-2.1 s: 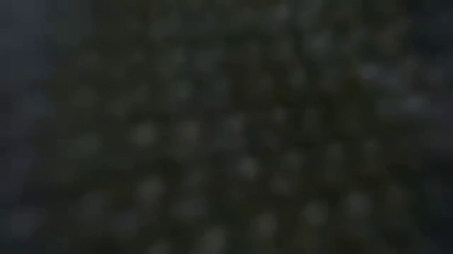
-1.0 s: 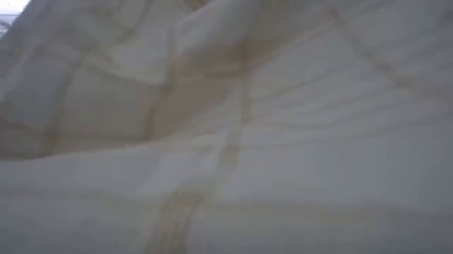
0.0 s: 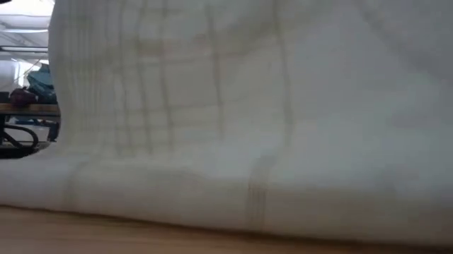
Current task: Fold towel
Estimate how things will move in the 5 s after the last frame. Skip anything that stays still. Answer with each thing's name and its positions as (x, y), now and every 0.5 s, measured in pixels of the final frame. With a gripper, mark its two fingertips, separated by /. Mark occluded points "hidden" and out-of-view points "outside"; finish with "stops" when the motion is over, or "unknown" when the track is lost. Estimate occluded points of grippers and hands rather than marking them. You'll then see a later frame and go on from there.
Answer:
white plaid towel: (234, 119) (219, 121) (204, 122) (190, 114) (191, 113) (191, 112) (191, 114) (199, 126) (219, 157) (226, 169) (226, 169)
robot's left gripper: outside outside outside outside outside (22, 7)/(22, 7) outside outside outside outside outside
robot's right gripper: outside outside (263, 4)/(263, 4) (276, 13)/(276, 13) (300, 22)/(300, 22) (308, 25)/(308, 25) (324, 46)/(324, 47) (340, 66)/(340, 67) (357, 55)/(351, 71) (375, 36)/(363, 63) (389, 36)/(365, 67)

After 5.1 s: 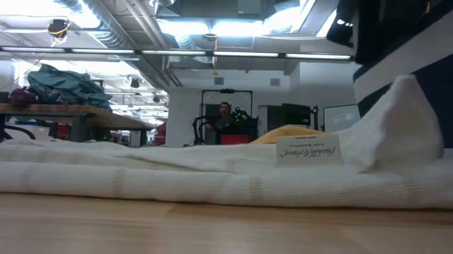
robot's right gripper: (392, 43)/(366, 73) (434, 29)/(391, 70) (408, 29)/(368, 66) (334, 1)/(306, 28) (382, 77)/(336, 88) (428, 51)/(364, 72) (436, 114)/(374, 120) (407, 119)/(394, 120) (393, 120)/(390, 121) (390, 120)/(388, 120) (390, 120)/(388, 121)

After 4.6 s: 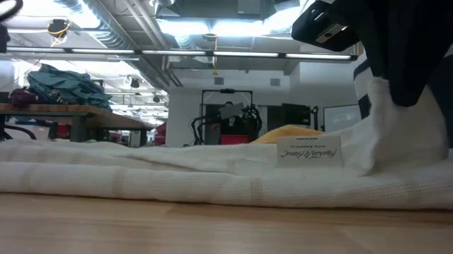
white plaid towel: (226, 169) (226, 169) (226, 169) (226, 168) (226, 167) (226, 163) (226, 162) (225, 166) (220, 172) (219, 174) (198, 176)
robot's right gripper: (390, 120)/(388, 121) (388, 121)/(387, 121) (387, 126)/(387, 126) (349, 129)/(349, 129) (329, 114)/(329, 114) (344, 94)/(344, 94) (350, 93)/(350, 93) (345, 90)/(347, 95) (342, 96)/(345, 95) (331, 95)/(332, 98) (330, 91)/(324, 98)

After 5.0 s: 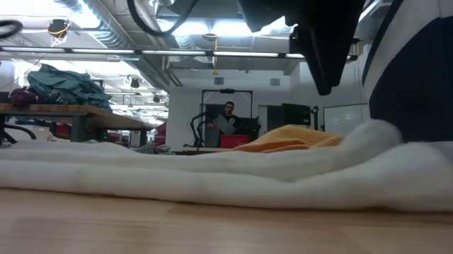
white plaid towel: (198, 176) (152, 176) (152, 176) (152, 176) (152, 176) (152, 176) (153, 177) (157, 177) (161, 178) (199, 176) (216, 172)
robot's left gripper: outside outside outside (94, 82)/(71, 60) (162, 101)/(137, 90) (178, 148)/(148, 158) (202, 147)/(186, 158) (194, 158)/(178, 168) (172, 160)/(171, 161) (182, 94)/(181, 94) (102, 101)/(102, 101)
robot's right gripper: (330, 91)/(324, 98) (281, 85)/(279, 95) (282, 87)/(274, 95) (302, 90)/(287, 97) (305, 91)/(283, 94) (296, 91)/(275, 93) (287, 89)/(267, 91) (275, 87)/(257, 89) stops

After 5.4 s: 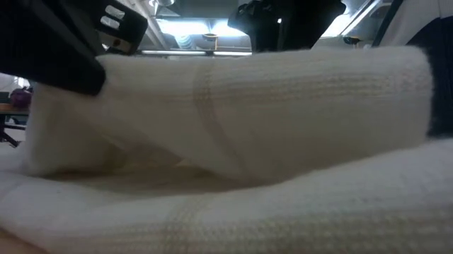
white plaid towel: (216, 168) (216, 176) (216, 184) (214, 187) (204, 185) (184, 183) (160, 183) (149, 183) (154, 183) stops
navy and white striped bag: (418, 99) (418, 99) (418, 99) (418, 99) (418, 99) (418, 99) (418, 99) (418, 99) (422, 102) (426, 107) (421, 105)
robot's left gripper: (101, 90)/(95, 90) (108, 94)/(12, 67) (103, 171)/outside (71, 186)/outside (66, 187)/(5, 205) outside outside (54, 132)/outside (131, 33)/outside (138, 30)/outside (144, 30)/outside
robot's right gripper: (275, 87)/(258, 89) (275, 87)/(257, 89) (274, 87)/(257, 89) (270, 85)/(252, 87) (265, 83)/(248, 86) (265, 83)/(248, 86) (264, 83)/(247, 86) (306, 92)/(284, 91) (391, 80)/(351, 90) outside/(395, 56) outside/(349, 12)

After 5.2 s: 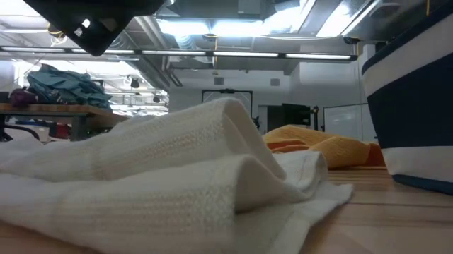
white plaid towel: (154, 183) (154, 183) (154, 183) (154, 183) (154, 183) (154, 183) (153, 186) (151, 191) (149, 196) (147, 197) (145, 196)
robot's left gripper: (162, 7)/outside (226, 74)/(222, 31) outside outside outside (154, 126)/(154, 126) (86, 186)/(86, 186) (130, 193)/(130, 193) outside outside outside
robot's right gripper: outside outside outside outside (259, 44)/(246, 63) (233, 139)/(234, 138) (262, 189)/(260, 186) (243, 184)/(246, 188) (259, 193)/(260, 193) (190, 112)/(196, 120) (179, 91)/(182, 100)

